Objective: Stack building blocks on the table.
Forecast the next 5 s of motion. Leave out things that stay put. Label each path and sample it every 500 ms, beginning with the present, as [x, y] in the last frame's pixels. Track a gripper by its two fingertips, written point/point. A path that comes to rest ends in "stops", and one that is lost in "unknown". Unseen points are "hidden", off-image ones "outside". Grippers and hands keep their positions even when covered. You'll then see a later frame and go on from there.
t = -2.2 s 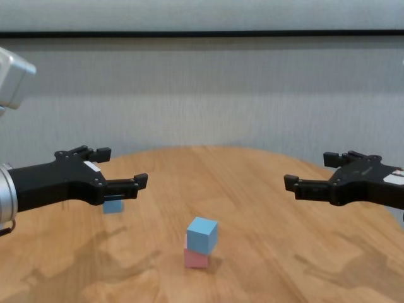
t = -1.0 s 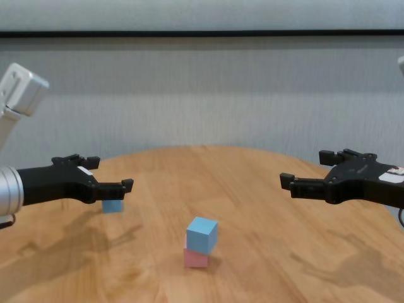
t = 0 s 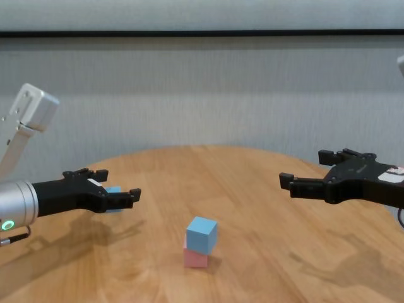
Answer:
robot's left gripper: [107, 168]/[137, 186] [101, 167]/[132, 185] [99, 169]/[130, 186] [100, 173]/[131, 190] stops

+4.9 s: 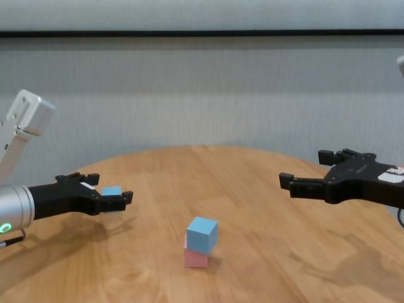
robot's left gripper: [99, 174]/[130, 191] [99, 173]/[130, 190] [94, 166]/[126, 183] [87, 160]/[120, 176] [94, 167]/[127, 183] [100, 175]/[133, 190] [100, 176]/[134, 190] [100, 182]/[134, 195] [101, 185]/[135, 199] [103, 189]/[136, 201] [106, 191]/[134, 202]

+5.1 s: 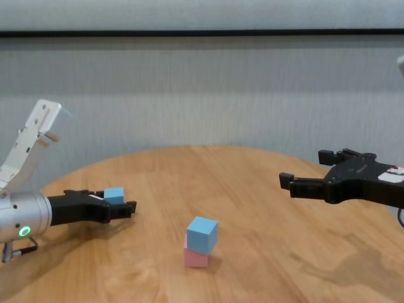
light blue cube: [114, 200] [115, 197] [115, 188] [120, 168] [140, 173] [161, 176] [179, 180] [190, 187] [201, 193] [200, 196] [200, 199]
robot's left gripper: [107, 191]/[133, 201] [110, 190]/[129, 197] [106, 171]/[125, 179] [116, 157]/[134, 167] [137, 159]/[154, 170] [161, 160]/[176, 174] [178, 167]/[193, 182] [189, 178]/[204, 194] [199, 176]/[214, 192] [200, 176]/[216, 191] [200, 183]/[215, 198]

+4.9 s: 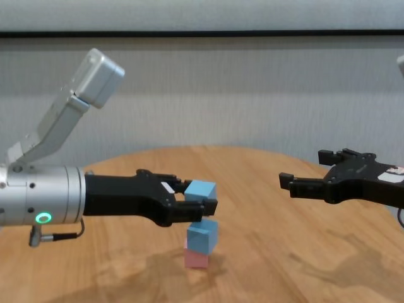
light blue cube: [200, 198] [202, 202] [203, 206] [205, 209] [203, 210] stops
robot's left gripper: [200, 181]/[215, 197] [200, 186]/[216, 202] [202, 188]/[217, 204] [203, 190]/[219, 206] [203, 192]/[218, 207] [200, 192]/[219, 210] [195, 169]/[221, 194] [185, 135]/[215, 160] stops

